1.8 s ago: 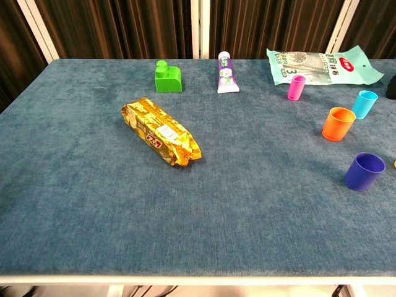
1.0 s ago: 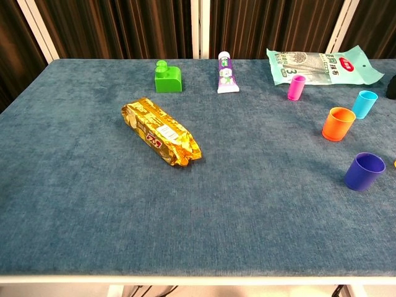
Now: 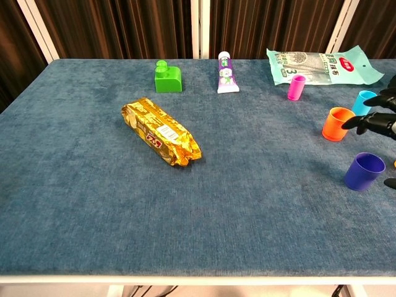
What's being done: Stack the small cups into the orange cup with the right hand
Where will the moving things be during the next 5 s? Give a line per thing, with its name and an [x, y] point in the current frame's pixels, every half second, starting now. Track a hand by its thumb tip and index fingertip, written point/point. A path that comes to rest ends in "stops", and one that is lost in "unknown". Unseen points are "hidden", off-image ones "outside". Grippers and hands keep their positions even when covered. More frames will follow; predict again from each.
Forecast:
dark blue cup: [364, 171] [364, 171] [365, 171] [369, 121] [366, 91] [354, 97] [352, 105] [344, 116] [338, 123] stops
right robot hand: [384, 182]/[342, 127] [370, 185]/[338, 148] [367, 186]/[350, 163] [371, 136]/[356, 111] [365, 105]/[355, 82] [353, 110]/[342, 88] [352, 118]/[340, 97] outside outside outside outside

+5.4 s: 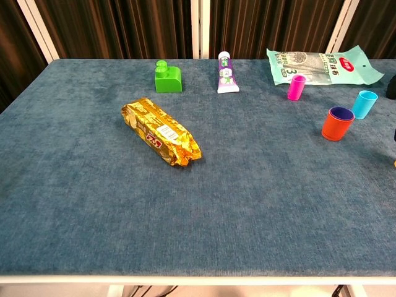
yellow cup: [395, 163] hidden [384, 88] [353, 98] [344, 111] [338, 121] stops
light blue cup: [364, 105] [364, 105] [364, 105] [364, 105] [364, 105] [364, 105] [364, 105] [364, 105] [364, 105] [365, 100] [363, 80]
right robot hand: outside outside [386, 99]/[377, 77] [354, 108]/[341, 86] [359, 111]/[336, 74] [388, 89]/[363, 38] [382, 107]/[362, 68] [370, 110]/[354, 82] [365, 111]/[354, 92] [366, 107]/[358, 91] [365, 87]/[356, 70]

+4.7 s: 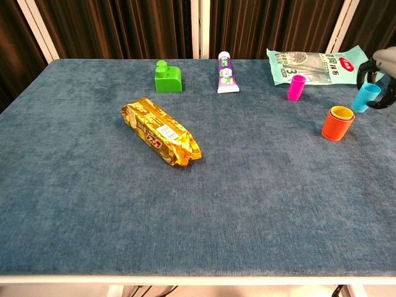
light blue cup: [366, 97] [361, 68] [355, 94] [341, 116] [338, 120] stops
pink cup: [296, 88] [296, 88] [296, 88] [296, 88] [296, 88] [296, 88] [296, 88] [296, 88] [297, 87] [301, 80] [315, 47]
right robot hand: [367, 103]/[359, 88] [364, 77]/[354, 58] [358, 101]/[346, 84] [354, 112]/[326, 69] [339, 88]/[316, 43] [307, 80]/[290, 47] [303, 92]/[289, 67] [299, 94]/[289, 76] [299, 92]/[292, 80] [302, 84]/[296, 72] [319, 54]/[309, 37]

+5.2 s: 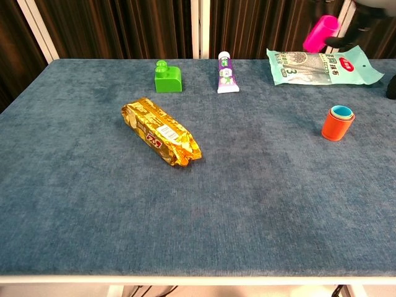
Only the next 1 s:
pink cup: [321, 34] [355, 82] [351, 99]
right robot hand: [326, 41]/[314, 24] [359, 88]/[346, 75] [355, 104]/[342, 92]

